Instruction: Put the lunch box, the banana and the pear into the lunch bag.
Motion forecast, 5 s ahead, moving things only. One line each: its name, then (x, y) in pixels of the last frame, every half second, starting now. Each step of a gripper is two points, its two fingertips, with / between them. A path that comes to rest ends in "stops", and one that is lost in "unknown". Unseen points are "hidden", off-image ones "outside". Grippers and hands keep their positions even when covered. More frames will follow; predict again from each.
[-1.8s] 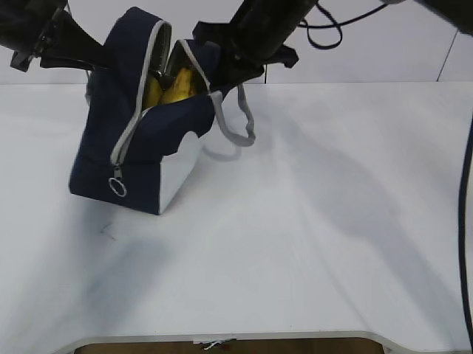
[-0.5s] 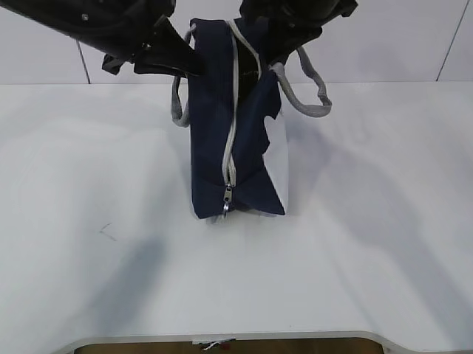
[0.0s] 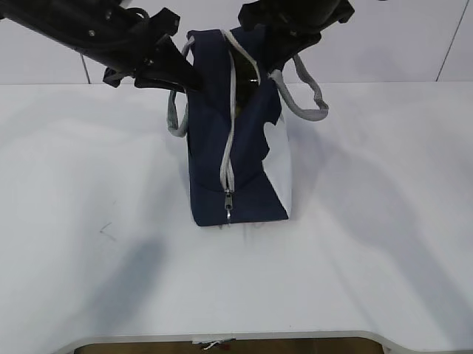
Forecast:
navy lunch bag: (238, 130) (250, 131) stops
robot's left gripper: (199, 85)/(201, 83) (187, 89)/(207, 75) (147, 69)/(169, 59) (71, 1)/outside outside stops
robot's right gripper: (267, 64)/(272, 63) (256, 33)/(294, 29) outside outside (376, 40)/(420, 32) (306, 156)/(340, 129) (318, 211)/(358, 205) (289, 238)/(321, 217) (256, 239)/(286, 214) (245, 252)/(274, 230) (246, 246)/(274, 227)

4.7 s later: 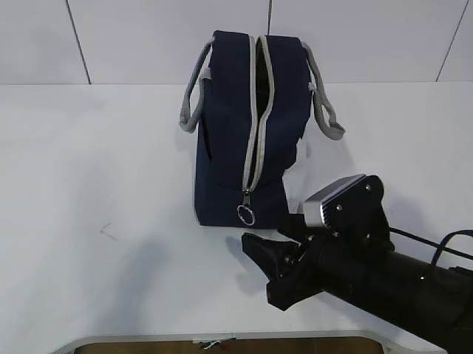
robot's left gripper: outside outside outside outside outside outside outside outside outside outside (44, 50)/(67, 48)
robot's right gripper: (247, 244)/(276, 225) (248, 250)/(276, 232) (243, 243)/(272, 226) (232, 233)/(261, 217) (232, 230)/(257, 216) (234, 229)/(252, 218) (238, 227)/(249, 221) (243, 224)/(245, 223) (258, 232)/(259, 232) (258, 211)/(259, 211) (269, 193)/(270, 193)

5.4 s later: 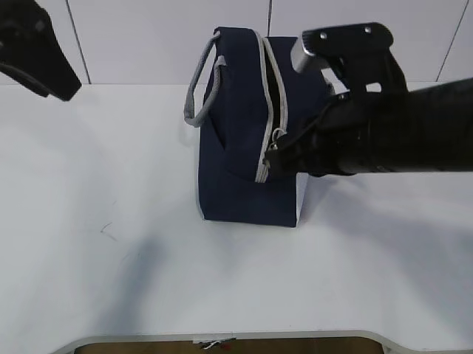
navy lunch bag: (255, 127) (253, 126) (249, 127) (245, 128) (244, 128) (242, 128) (239, 128) (238, 130) (238, 131) (237, 133) (234, 138)
robot's left gripper: (51, 85)/(70, 89) (94, 133)/(110, 141) (134, 142)/(148, 148) (159, 138)/(172, 146) (187, 133)/(206, 147) (186, 127)/(207, 141) (191, 119)/(212, 132) (197, 120)/(206, 126) (201, 126)/(201, 126) (197, 129)/(197, 129) (189, 134)/(189, 134)
robot's right gripper: (281, 152)/(282, 151) (273, 121)/(274, 121) (249, 97)/(250, 97) (243, 92)/(244, 92) (243, 92)/(244, 92) (238, 89)/(239, 90) (233, 82)/(234, 82) (230, 82)/(231, 82) (230, 82)/(231, 82) (235, 63)/(236, 63) (239, 48)/(240, 48)

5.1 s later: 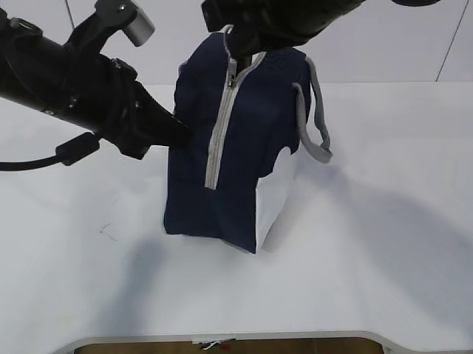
navy lunch bag: (233, 139) (231, 142) (230, 143) (229, 147) (227, 149) (227, 150) (226, 151) (225, 153) (224, 155) stops
robot's left gripper: (188, 135)/(188, 135) (185, 139)/(185, 139) (184, 144)/(184, 144) (184, 153)/(184, 153) (181, 157)/(181, 157) (180, 159)/(180, 159) (180, 158)/(180, 159) (176, 153)/(176, 153) (173, 151)/(174, 153) (144, 84)/(163, 83) (148, 28)/(174, 15)
robot's right gripper: (235, 49)/(236, 48) (237, 36)/(238, 35) (261, 14)/(262, 13) (257, 21)/(258, 21) (269, 11)/(270, 11) (255, 24)/(256, 24) (261, 41)/(262, 41) (266, 54)/(267, 54) (267, 55)/(268, 55) stops

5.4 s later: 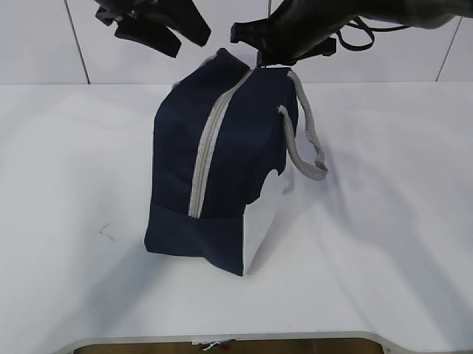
navy lunch bag: (220, 159) (219, 159) (216, 158) (212, 156) (206, 153) (199, 153) (196, 153) (192, 153) (188, 153) (181, 153) (183, 153)
robot's left gripper: (180, 48)/(206, 37) (202, 79)/(227, 69) (214, 82)/(223, 78) (216, 76)/(216, 76) (211, 67)/(211, 67) (206, 64)/(206, 64) (203, 65)/(203, 65) (197, 67)/(197, 67) (190, 68)/(191, 68) (173, 71)/(184, 69) (149, 35)/(177, 32)
robot's right gripper: (266, 60)/(267, 60) (266, 60)/(267, 61) (267, 63)/(268, 63) (269, 63)/(270, 63) (276, 76)/(277, 76) (272, 95)/(272, 95) (272, 96)/(273, 96) (265, 87)/(285, 90) (272, 66)/(298, 66) (267, 25)/(295, 26) (282, 25)/(312, 26)

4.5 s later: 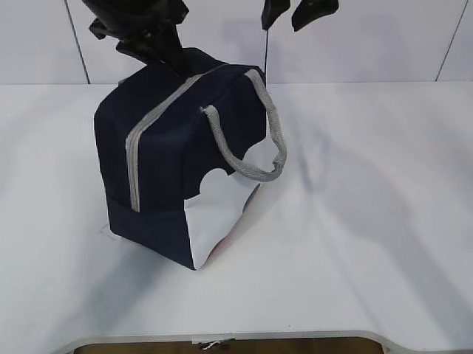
robot's left gripper: (172, 70)/(184, 69) (148, 33)/(175, 29) (68, 11)/(100, 11) outside outside stops
robot's right gripper: (267, 23)/(294, 25) (284, 26)/(314, 27) (360, 20)/(396, 16) (453, 86)/outside outside outside stops

